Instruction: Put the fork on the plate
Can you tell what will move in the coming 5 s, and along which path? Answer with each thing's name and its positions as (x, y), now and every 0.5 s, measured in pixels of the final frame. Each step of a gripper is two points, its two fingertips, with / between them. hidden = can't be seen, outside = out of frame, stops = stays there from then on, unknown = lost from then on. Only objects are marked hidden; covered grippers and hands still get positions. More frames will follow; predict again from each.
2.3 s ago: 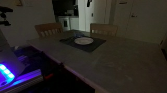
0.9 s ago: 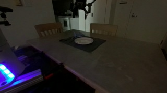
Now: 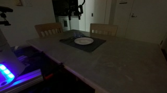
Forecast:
gripper: (80, 19)/(71, 20) (77, 26)/(69, 26) (77, 28)/(70, 28) (75, 31)/(69, 30) (76, 35)/(70, 33) (74, 37)/(68, 35) (73, 40)/(67, 37) (73, 42)/(68, 39) (74, 41)/(69, 39) (74, 41)/(71, 40) (74, 41)/(72, 40)

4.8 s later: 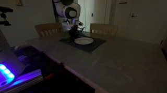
dark metal fork: (72, 41) (72, 41) (73, 40) (75, 39) (79, 38) (83, 39) (83, 40) (82, 40) (81, 40) stops
gripper: (74, 41)/(71, 40) (73, 41)/(73, 41) (73, 40)/(73, 40) (74, 38)/(73, 38) (79, 38)/(79, 38) (84, 40)/(83, 39) (84, 41)/(83, 40) (83, 40)/(82, 40) (82, 40)/(82, 40) (81, 41)/(81, 41) (80, 42)/(79, 41)

